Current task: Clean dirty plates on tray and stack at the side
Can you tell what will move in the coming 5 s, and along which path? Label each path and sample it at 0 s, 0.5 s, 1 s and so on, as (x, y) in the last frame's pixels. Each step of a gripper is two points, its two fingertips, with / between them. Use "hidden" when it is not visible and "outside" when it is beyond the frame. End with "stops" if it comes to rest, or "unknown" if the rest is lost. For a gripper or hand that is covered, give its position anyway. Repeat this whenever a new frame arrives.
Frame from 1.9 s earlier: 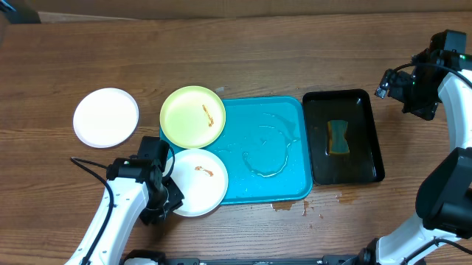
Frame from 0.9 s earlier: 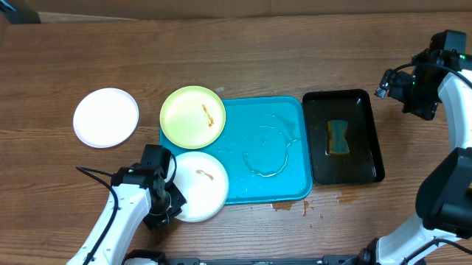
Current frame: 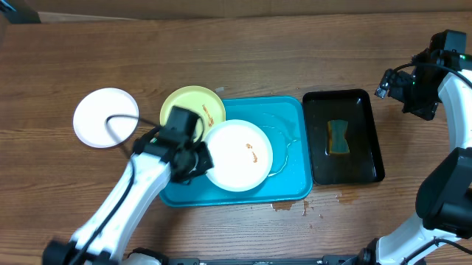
white plate: (237, 155) (254, 141) (260, 148) stops
robot's left gripper: (203, 166)/(203, 166) (223, 145)/(223, 145) (221, 152)/(235, 150) (224, 150)/(229, 149) stops
robot's right gripper: (377, 94)/(409, 110) (377, 94)/(409, 110) (377, 94)/(409, 110) (377, 92)/(409, 109) (360, 106)/(382, 121) (336, 134)/(359, 141) (333, 144)/(342, 146) (333, 145)/(345, 148) (323, 140)/(347, 146) (323, 133)/(345, 139) (323, 128)/(350, 135)

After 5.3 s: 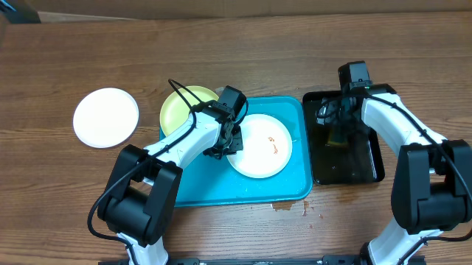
green and yellow sponge: (338, 132) (338, 131) (339, 135) (340, 142) (340, 141) (341, 141) (342, 136) (314, 134) (296, 139) (285, 146) (281, 148)
robot's right gripper: (324, 117)/(354, 124) (332, 117)/(345, 121) (332, 121)/(344, 123) (343, 132)/(343, 132) (339, 131)/(339, 131) (340, 133)/(340, 133) (343, 124)/(343, 124) (310, 125)/(310, 125) (279, 133)/(279, 133) (276, 140)/(284, 138) (278, 142)/(289, 139)

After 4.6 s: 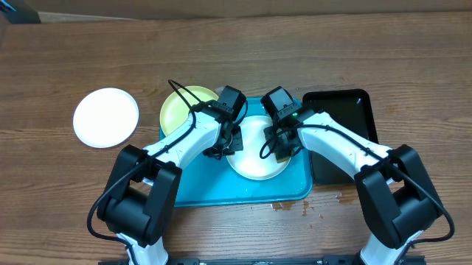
white plate: (259, 148) (259, 148) (259, 148) (259, 148) (258, 149) (259, 150) (259, 150) (260, 149) (260, 149) (278, 126) (307, 106)
green and yellow sponge: (282, 148) (281, 149) (280, 149) (277, 151) (276, 153) (309, 139) (335, 128) (336, 130) stops
robot's left gripper: (225, 150)/(227, 150) (224, 150)/(228, 150) (224, 150)/(228, 150) (225, 150)/(227, 150) (225, 150)/(227, 150) (225, 150)/(227, 150) (224, 151)/(229, 150) (221, 151)/(232, 149) (227, 150)/(227, 150) (229, 124)/(230, 124) (272, 102)/(272, 102)
robot's right gripper: (277, 142)/(286, 139) (279, 144)/(290, 141) (281, 142)/(281, 142) (278, 145)/(279, 145) (267, 161)/(267, 161) (290, 122)/(290, 122) (338, 124)/(338, 124) (337, 109)/(361, 115) (381, 86)/(415, 103) stops

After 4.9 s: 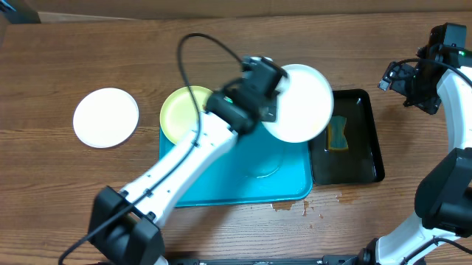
white plate: (296, 103) (350, 118) (348, 91) (328, 106) (302, 126) (205, 80) (87, 117) (95, 121) (106, 117) stops
robot's left gripper: (259, 101)/(259, 101) (316, 112)/(316, 112) (321, 93)/(322, 93) (314, 90)/(314, 90) (276, 103)/(276, 103) (168, 92)/(168, 92) (64, 144)/(64, 144) (67, 152)/(82, 123) (124, 145)/(148, 122) (148, 143)/(179, 131) (147, 127)/(175, 117)

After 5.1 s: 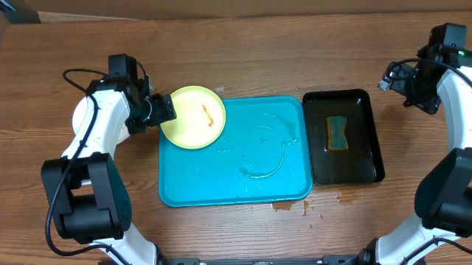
yellow-green plate: (192, 117) (194, 117) (195, 117) (206, 118) (230, 135) (237, 138) (244, 140) (248, 142) stops
robot's left gripper: (148, 123)/(174, 114) (156, 119)/(170, 114) (162, 121)/(167, 120) (172, 125)/(172, 125) (198, 140)/(198, 140) (206, 145)/(217, 144) (214, 144)/(223, 143) stops
robot's right gripper: (383, 86)/(415, 104) (383, 86)/(415, 104) (382, 86)/(415, 104) (383, 86)/(415, 104) (383, 86)/(415, 104) (382, 86)/(415, 104) (382, 86)/(416, 104) (384, 78)/(417, 96) (368, 96)/(396, 113) (333, 123)/(367, 132) (325, 142)/(342, 144)

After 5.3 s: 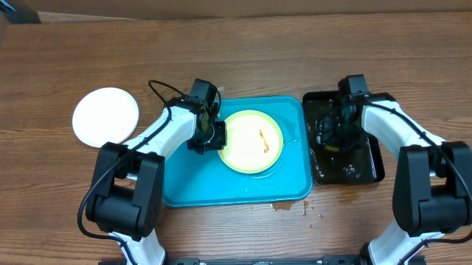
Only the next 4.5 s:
green and yellow sponge: (336, 136) (336, 132) (336, 130) (335, 129) (336, 130) (337, 134) (338, 134) (338, 132) (339, 129) (347, 131)
robot's right gripper: (320, 140)/(343, 143) (322, 132)/(342, 135) (320, 135)/(349, 139) (320, 113)/(353, 118) (332, 123)/(334, 124) (329, 140)/(349, 143) (330, 140)/(353, 144) (327, 130)/(354, 134) (339, 126)/(340, 126) (347, 127)/(347, 127)

